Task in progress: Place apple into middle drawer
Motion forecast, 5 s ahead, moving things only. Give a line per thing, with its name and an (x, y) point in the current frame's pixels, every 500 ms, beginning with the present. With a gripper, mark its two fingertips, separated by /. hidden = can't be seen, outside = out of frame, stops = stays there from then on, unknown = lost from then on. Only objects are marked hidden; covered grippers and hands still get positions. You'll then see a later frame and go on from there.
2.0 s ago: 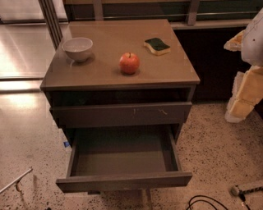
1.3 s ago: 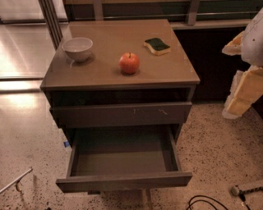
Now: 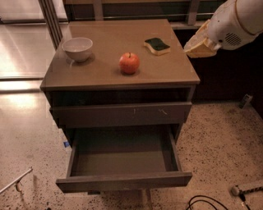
robot gripper with yellow fingers: (185, 52)/(185, 49) (184, 54)/(183, 51) (171, 53)/(171, 51) (153, 51)/(153, 48) (140, 49)/(141, 47) (136, 64)/(144, 37) (132, 69)/(142, 35) (127, 71)/(137, 39) (122, 73)/(131, 44) (121, 74)/(125, 53) (122, 75)/(124, 56)

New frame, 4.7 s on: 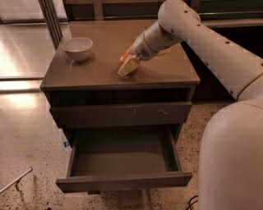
red apple: (129, 64) (131, 65) (132, 66) (133, 71) (134, 83) (135, 96) (133, 116) (132, 132) (134, 135) (135, 143) (135, 148)
robot gripper with yellow fingers: (120, 74)/(123, 56) (122, 75)/(124, 57) (124, 75)/(126, 58) (125, 80)/(127, 63) (126, 94)/(128, 76) (127, 107)/(129, 88) (126, 127)/(128, 109) (126, 143)/(128, 125) (127, 146)/(129, 126) (130, 154)/(131, 135) (131, 159)/(131, 140)

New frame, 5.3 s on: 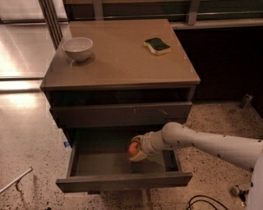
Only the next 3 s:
red apple: (135, 149) (136, 152) (136, 154) stops
robot gripper with yellow fingers: (131, 160)/(131, 141) (132, 163)/(132, 144) (133, 164)/(132, 146) (132, 165)/(132, 147) (133, 167)/(132, 144) (135, 169)/(134, 140) (136, 171)/(135, 136)

